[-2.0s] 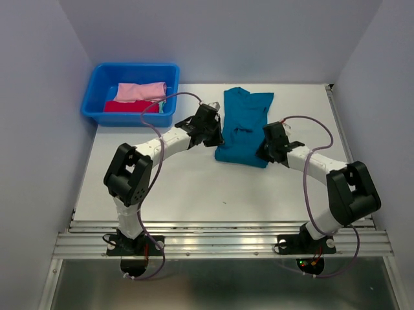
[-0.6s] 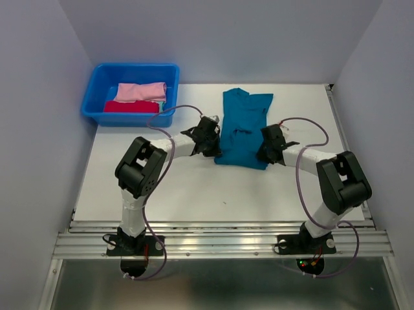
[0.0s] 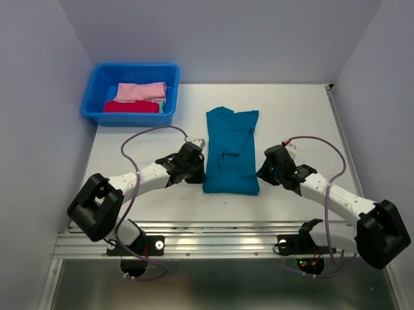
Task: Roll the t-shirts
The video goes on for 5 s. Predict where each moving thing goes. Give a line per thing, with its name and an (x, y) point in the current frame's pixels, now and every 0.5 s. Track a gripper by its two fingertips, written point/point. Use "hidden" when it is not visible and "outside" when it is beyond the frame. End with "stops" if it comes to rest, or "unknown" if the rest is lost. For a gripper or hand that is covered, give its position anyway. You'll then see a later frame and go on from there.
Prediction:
robot's left gripper: (206, 180)/(206, 180) (199, 193)/(207, 192) (206, 193)/(210, 193) (208, 193)/(208, 193) (207, 192)/(207, 192) (206, 188)/(206, 188) (203, 186)/(210, 185) (204, 179)/(204, 179) (211, 182)/(211, 182) (220, 171)/(220, 171) (225, 184)/(225, 184)
robot's right gripper: (257, 173)/(263, 176) (253, 182)/(266, 189) (252, 188)/(261, 193) (255, 192)/(256, 192) (256, 191)/(256, 191) (257, 186)/(257, 186) (256, 180)/(257, 181) (258, 178)/(259, 179) (254, 180)/(254, 180) (245, 172)/(245, 172) (239, 183)/(239, 183)

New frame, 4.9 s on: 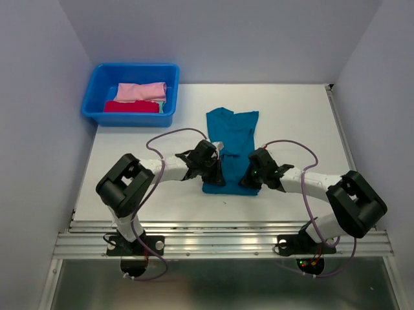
teal t-shirt: (231, 153) (231, 153) (231, 153) (231, 153) (231, 153) (231, 153) (231, 153) (231, 151) (231, 146) (232, 143) (231, 141)
robot's left gripper: (225, 184)/(225, 184) (216, 175)/(217, 175) (196, 189)/(204, 189) (202, 190)/(205, 190) (201, 190)/(208, 190) (201, 191)/(207, 190) (205, 192)/(205, 192) (208, 182)/(208, 182) (210, 169)/(210, 169) (210, 161)/(210, 161) (209, 155)/(209, 155)
robot's right gripper: (239, 183)/(239, 183) (249, 175)/(250, 176) (252, 187)/(260, 192) (252, 193)/(257, 196) (254, 194)/(254, 194) (254, 194)/(254, 194) (254, 194)/(254, 194) (254, 186)/(254, 186) (255, 169)/(255, 169) (257, 158)/(257, 158) (255, 154)/(255, 154)

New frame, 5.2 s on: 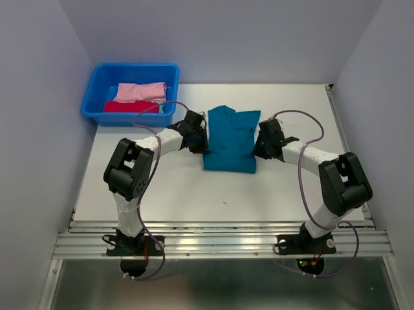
teal t-shirt: (231, 140) (231, 140) (231, 140) (231, 139) (230, 151) (229, 160) (228, 162) (228, 162) (228, 162) (228, 160) (228, 155)
robot's left gripper: (206, 152)/(209, 151) (210, 138)/(210, 138) (215, 157)/(215, 157) (214, 153)/(214, 153) (211, 165)/(211, 165) (206, 177)/(209, 177) (191, 193)/(202, 193) (197, 194)/(202, 194) (201, 194)/(201, 194) (203, 188)/(203, 188) (202, 173)/(202, 173)
robot's right gripper: (253, 152)/(256, 153) (251, 141)/(254, 143) (244, 158)/(244, 158) (250, 149)/(250, 149) (247, 166)/(247, 166) (247, 170)/(251, 172) (250, 192)/(260, 196) (247, 192)/(255, 195) (250, 194)/(253, 195) (251, 189)/(251, 189) (251, 174)/(251, 174)

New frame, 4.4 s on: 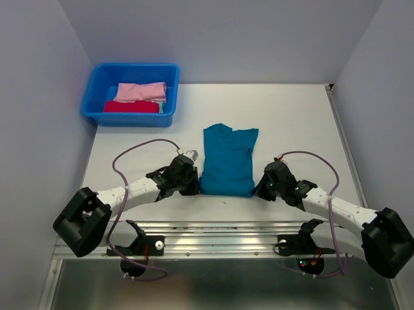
teal t-shirt: (228, 161) (228, 156) (228, 152) (228, 156) (228, 159) (229, 161) (232, 166) (234, 170) stops
robot's left gripper: (202, 191)/(202, 191) (203, 176)/(203, 176) (203, 165)/(203, 165) (193, 183)/(203, 182) (202, 169)/(202, 169) (210, 181)/(210, 181) (206, 175)/(206, 175) (203, 155)/(203, 155) (178, 129)/(178, 129) (157, 142)/(160, 141) (151, 149)/(162, 144)
robot's right gripper: (251, 192)/(251, 192) (251, 176)/(251, 176) (250, 168)/(250, 168) (246, 183)/(252, 185) (245, 167)/(248, 168) (247, 140)/(249, 141) (251, 154)/(251, 154) (252, 175)/(254, 176) (225, 165)/(235, 165) (196, 180)/(209, 176) (204, 180)/(204, 180)

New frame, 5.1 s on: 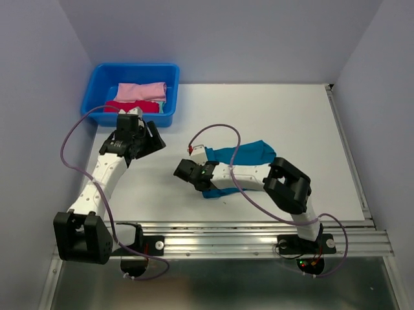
robot's left gripper: (151, 150)/(165, 145) (160, 164)/(175, 158) (163, 163)/(177, 157) (182, 168)/(197, 164) (193, 171)/(207, 164) (202, 170)/(211, 165) (208, 166)/(208, 166) stops
robot's right gripper: (205, 180)/(205, 180) (200, 181)/(200, 181) (204, 179)/(204, 179) (208, 178)/(208, 178) (206, 180)/(206, 180) (208, 182)/(208, 182) (204, 178)/(216, 181) (194, 191)/(216, 187) (206, 190)/(224, 184) (210, 189)/(223, 185) (217, 187)/(217, 187)

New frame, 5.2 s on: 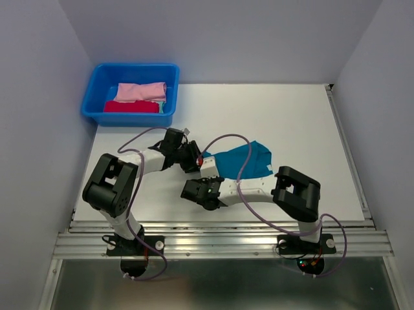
teal t-shirt: (238, 171) (242, 170) (244, 171) (246, 172) (246, 172) (247, 172) (247, 171) (246, 171) (241, 170) stops
robot's left gripper: (202, 168)/(209, 164) (196, 163)/(208, 156) (198, 159)/(205, 156) (214, 160)/(214, 160) (222, 159)/(222, 159) (225, 158)/(225, 158) (229, 157)/(229, 157) (227, 159)/(227, 159) (216, 160)/(216, 160) (213, 154)/(213, 154) (211, 168)/(211, 168)
robot's right gripper: (217, 187)/(217, 186) (220, 186)/(221, 186) (223, 186)/(223, 186) (225, 187)/(225, 187) (222, 184)/(229, 191) (229, 183)/(243, 192) (243, 183)/(253, 188) (238, 181)/(239, 182) (238, 184)/(240, 184) (237, 173)/(239, 174) (243, 176)/(246, 177)

